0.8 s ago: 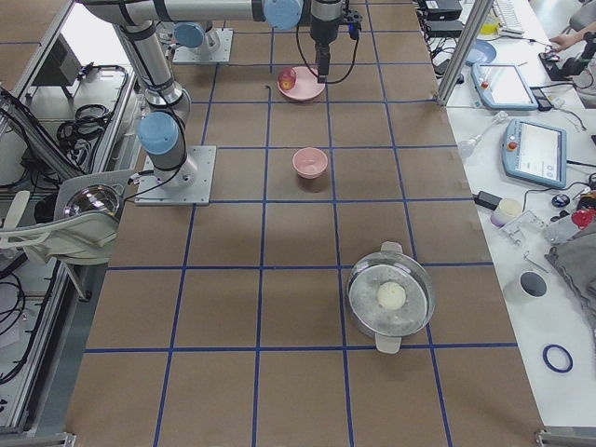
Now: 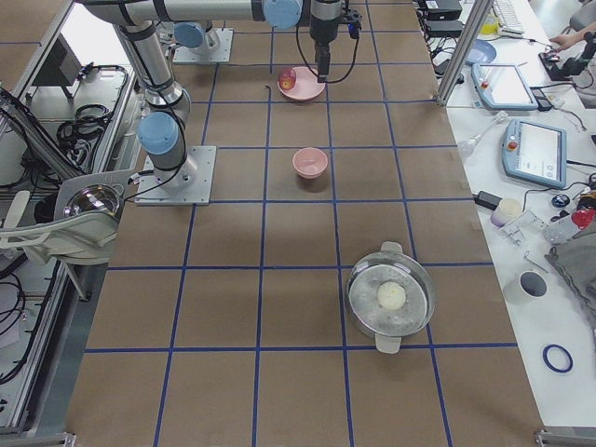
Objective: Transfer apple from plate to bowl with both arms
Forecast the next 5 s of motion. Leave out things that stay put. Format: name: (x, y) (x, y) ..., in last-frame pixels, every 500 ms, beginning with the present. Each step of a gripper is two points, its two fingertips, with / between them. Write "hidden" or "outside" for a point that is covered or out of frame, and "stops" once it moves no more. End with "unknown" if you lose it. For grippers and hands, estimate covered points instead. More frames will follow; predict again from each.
right gripper: (322, 83)/(322, 77) (322, 83)/(322, 77) (322, 84)/(322, 78) (322, 84)/(322, 79) (323, 85)/(323, 80) (322, 116)/(322, 109) (321, 151)/(321, 144) (315, 167)/(316, 159) (309, 181)/(311, 172) (306, 187)/(309, 180) (309, 178)/(310, 173)
left gripper: outside outside outside outside outside outside (304, 40)/(304, 33) (299, 56)/(299, 48) (293, 73)/(293, 65) (290, 84)/(290, 75) (295, 79)/(295, 70)

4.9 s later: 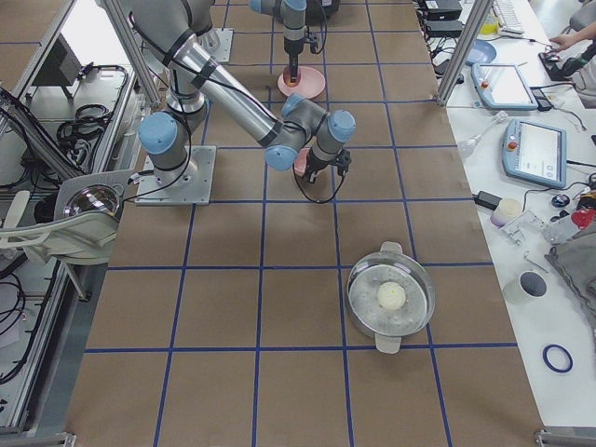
red apple: (292, 76) (299, 66) (307, 55) (313, 47) hidden hidden (302, 111) (305, 111) (310, 110) (314, 110) (309, 112)
small pink bowl: (310, 162) hidden hidden hidden hidden (304, 117) (304, 117) (306, 116) (310, 114) (312, 113) (307, 114)
right gripper: (308, 183)/(309, 178) (310, 165)/(311, 160) (312, 147)/(313, 143) (313, 133)/(314, 130) (312, 135)/(313, 131) (314, 137)/(314, 132) (324, 142)/(324, 135) (327, 136)/(327, 128) (327, 123)/(327, 116) (326, 110)/(326, 103) (324, 100)/(324, 93)
left gripper: (293, 82)/(293, 73) (301, 72)/(301, 62) (309, 61)/(309, 52) (315, 55)/(314, 46) (313, 65)/(313, 55) (310, 77)/(310, 68) (303, 97)/(303, 88) (301, 97)/(301, 88) (301, 84)/(301, 76) (302, 72)/(302, 64) outside

